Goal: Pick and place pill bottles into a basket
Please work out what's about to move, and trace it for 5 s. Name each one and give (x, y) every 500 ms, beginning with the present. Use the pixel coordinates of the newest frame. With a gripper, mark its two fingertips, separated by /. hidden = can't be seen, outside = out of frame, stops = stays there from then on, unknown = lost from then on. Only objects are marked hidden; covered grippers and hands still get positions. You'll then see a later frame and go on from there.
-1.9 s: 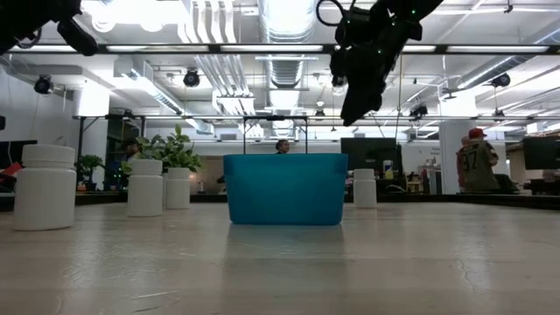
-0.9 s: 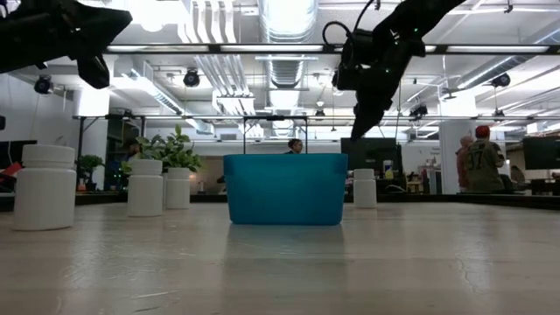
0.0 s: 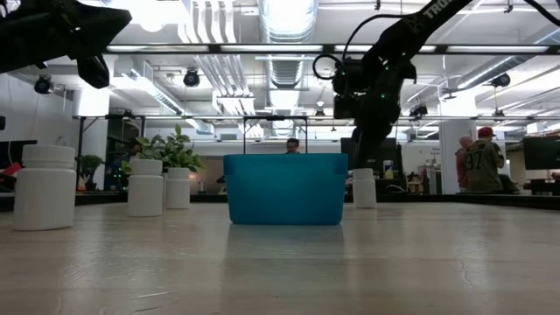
white pill bottle: (364, 188) (364, 188) (365, 188) (365, 188) (363, 188) (354, 172) (341, 137) (329, 110) (321, 93) (321, 115) (311, 148)
robot's right gripper: (358, 166)/(356, 170) (354, 164)/(353, 168) (360, 169)/(357, 173) (361, 172)/(358, 175) (359, 182)/(357, 184) (347, 168)/(347, 171) (335, 128)/(336, 134) (325, 92)/(324, 102) (316, 76)/(315, 87) (316, 91)/(314, 102) (303, 127)/(300, 136)

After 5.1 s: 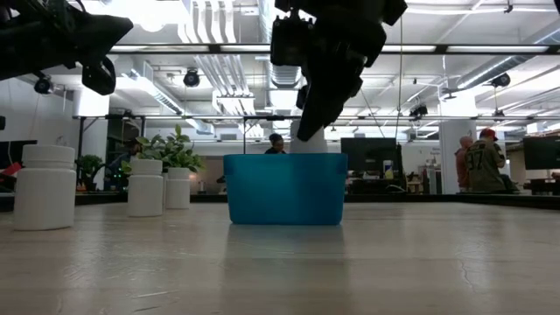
robot's right gripper: (302, 136)/(300, 143) (301, 150)/(299, 155) (301, 170)/(299, 173) (302, 161)/(299, 166) (300, 156)/(298, 162) (294, 108)/(292, 121) outside outside outside outside outside

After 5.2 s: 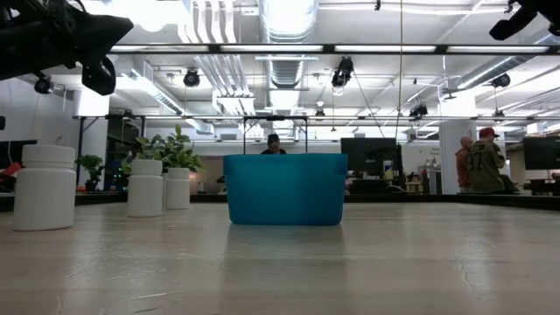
robot's left gripper: (129, 30)/(129, 30) (129, 30)/(129, 30) outside outside outside outside outside outside outside outside outside
robot's right gripper: outside outside outside (440, 17)/(440, 17) (429, 45)/(429, 45) (434, 62)/(434, 62) (434, 79)/(434, 79) (434, 79)/(434, 79) (433, 80)/(433, 80) (435, 92)/(435, 92) (435, 91)/(435, 91)

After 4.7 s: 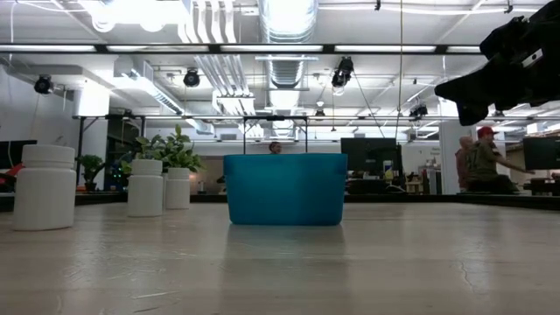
white pill bottle: (46, 187) (46, 187) (46, 187) (46, 187) (46, 187) (46, 187) (46, 187) (46, 187) (46, 187) (60, 172) (95, 136)
robot's left gripper: outside outside (120, 47)/(88, 13) (97, 99)/(69, 74) (83, 114)/(52, 90) (86, 125)/(41, 94) (78, 148)/(27, 121) (78, 177)/(27, 159) (77, 191)/(25, 178) (66, 189)/(39, 182) (89, 150)/(66, 137)

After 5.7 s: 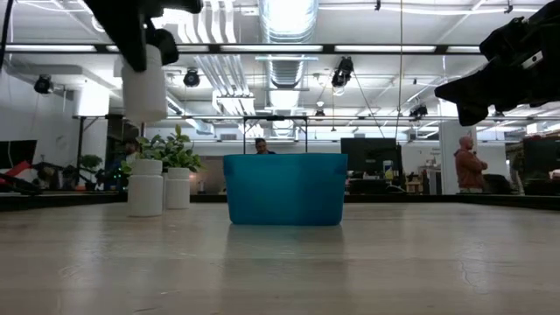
white pill bottle: (144, 84) (203, 72) (240, 82) (269, 99) (270, 134) (269, 150) (264, 164) hidden hidden hidden hidden
robot's left gripper: (155, 90)/(145, 74) (212, 83)/(203, 69) (256, 80)/(252, 66) (272, 103)/(269, 94) (278, 138)/(276, 131) (274, 148)/(272, 141) (276, 165)/(273, 160) (277, 171)/(275, 167) (265, 189)/(262, 186) (269, 190)/(264, 188) (271, 178)/(267, 173)

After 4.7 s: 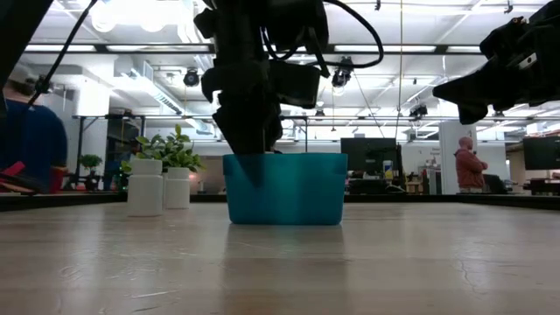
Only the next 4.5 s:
robot's left gripper: (269, 190)/(264, 187) (273, 169)/(269, 162) (278, 139)/(274, 127) (280, 95)/(275, 79) (265, 68)/(257, 53) (239, 65)/(229, 52) (212, 75)/(199, 63) (169, 97)/(152, 87) (172, 125)/(155, 118) (167, 138)/(149, 132)

